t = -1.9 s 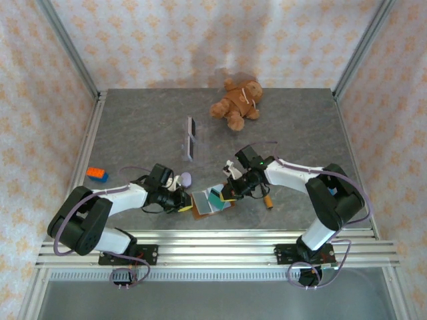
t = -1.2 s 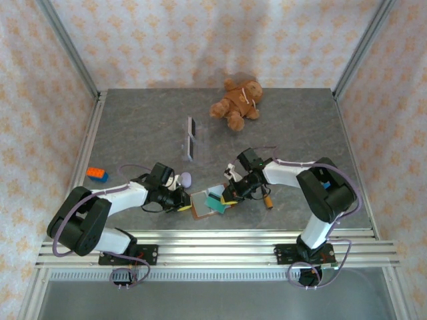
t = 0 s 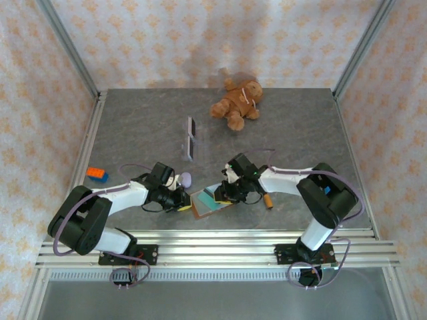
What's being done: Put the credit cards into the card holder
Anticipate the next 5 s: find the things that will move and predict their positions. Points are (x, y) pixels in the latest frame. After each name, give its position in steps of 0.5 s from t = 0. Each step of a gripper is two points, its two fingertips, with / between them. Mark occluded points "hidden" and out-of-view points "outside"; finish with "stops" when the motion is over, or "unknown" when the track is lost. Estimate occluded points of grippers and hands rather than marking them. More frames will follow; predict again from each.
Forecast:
teal credit card: (208, 199) (207, 197) (206, 196) (207, 199) (206, 201) (205, 203) stops
robot's right gripper: (215, 200)/(220, 201) (219, 200)/(219, 200) (216, 197)/(216, 197) (217, 201)/(217, 201) (214, 206)/(217, 207) (206, 212)/(210, 212) (212, 212)/(217, 211) (212, 202)/(215, 202) (212, 202)/(214, 202) (209, 204)/(211, 204) (209, 201)/(213, 200)

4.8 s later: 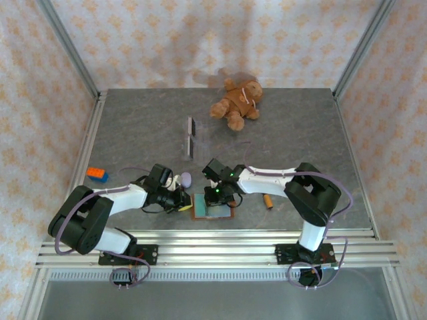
robot's left gripper: (191, 206)/(192, 205) (188, 196)/(190, 196) (179, 163)/(190, 160) (164, 149)/(185, 143) (171, 141)/(195, 141) (171, 137)/(194, 141) (177, 119)/(200, 124) (174, 117)/(194, 126) (174, 115)/(193, 125) (171, 112)/(190, 123) (173, 110)/(189, 120)
robot's right gripper: (209, 204)/(211, 203) (215, 195)/(222, 193) (236, 157)/(263, 155) (239, 162)/(265, 160) (238, 161)/(264, 160) (245, 165)/(270, 163) stops

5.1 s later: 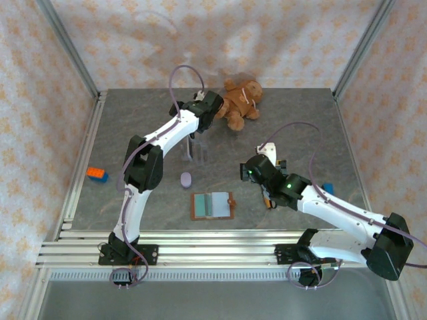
clear acrylic card stand: (195, 143) (194, 143) (192, 142) (189, 142) (188, 142) stops
robot's left gripper: (174, 111)/(190, 121) (175, 118)/(193, 129) (174, 119)/(191, 128) (173, 120)/(186, 127) (173, 121)/(183, 127) (172, 120)/(182, 126) (174, 121)/(180, 124) (176, 120)/(181, 123) (171, 117)/(181, 122) (169, 121)/(180, 125) (168, 122)/(178, 125)

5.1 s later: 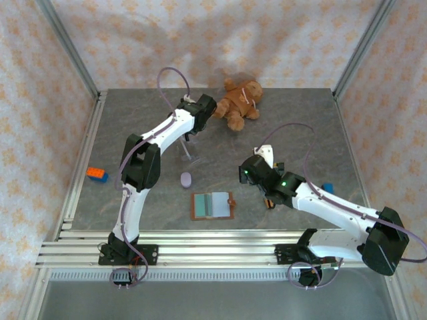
black credit card: (185, 129) (183, 129) hidden hidden hidden hidden hidden hidden hidden hidden (220, 143)
robot's left gripper: (169, 122)/(177, 124) (170, 124)/(176, 126) (165, 127)/(175, 124) (170, 128)/(181, 122) (168, 129)/(176, 125) (168, 125)/(169, 125) (169, 127)/(170, 126) (171, 120)/(171, 120) (177, 126)/(177, 125) (193, 132)/(193, 132) (213, 139)/(213, 139)
robot's right gripper: (246, 168)/(272, 166) (246, 168)/(272, 166) (246, 169)/(271, 167) (243, 169)/(268, 166) (241, 169)/(266, 166) (241, 169)/(266, 166) (241, 169)/(266, 166) (240, 167)/(265, 164) (224, 162)/(248, 157) (220, 157)/(242, 157) (227, 147)/(236, 155)

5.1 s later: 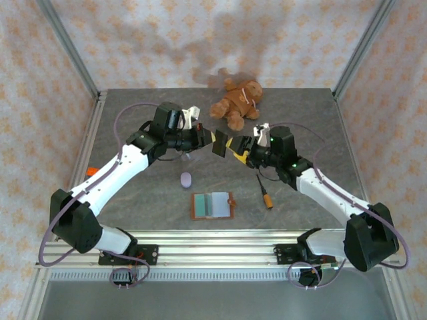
black credit card: (220, 143) (225, 142) (223, 143) (222, 145) (209, 166) (199, 192) (201, 199) (203, 200) (205, 203) (207, 204) (208, 206)
robot's left gripper: (214, 139)/(214, 139) (219, 137)/(219, 137) (216, 143)/(222, 140) (222, 145)/(224, 144) (210, 154)/(210, 154) (194, 200)/(194, 200) (202, 197)/(202, 196) (203, 200)/(203, 200) (205, 201)/(205, 201) (207, 202)/(207, 202) (207, 205)/(207, 205)
robot's right gripper: (227, 145)/(234, 153) (227, 141)/(230, 146) (228, 144)/(228, 144) (228, 145)/(228, 145) (229, 157)/(235, 162) (229, 198)/(245, 199) (227, 197)/(237, 196) (233, 199)/(234, 199) (227, 200)/(237, 198) stops

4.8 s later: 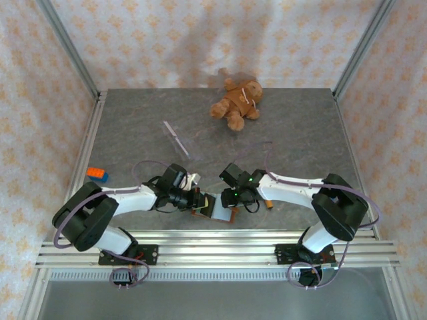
black credit card: (208, 205) (208, 206) (209, 206) (211, 205) (213, 205) (214, 205) (214, 205) (213, 206) (214, 205) (216, 206) (217, 207)
robot's left gripper: (207, 205)/(207, 204) (207, 205)/(207, 205) (208, 205)/(208, 205) (210, 204)/(210, 204) (214, 203)/(214, 203) (214, 204)/(215, 204) (213, 203)/(217, 202) (208, 202)/(211, 202) (210, 201)/(210, 201) (215, 202)/(215, 202) (208, 201)/(215, 201)
robot's right gripper: (227, 202)/(238, 200) (226, 202)/(237, 201) (226, 203)/(237, 201) (228, 201)/(239, 200) (230, 204)/(242, 203) (229, 202)/(242, 201) (229, 198)/(242, 198) (229, 198)/(242, 197) (230, 198)/(242, 198) (229, 198)/(242, 198) (236, 197)/(249, 198)

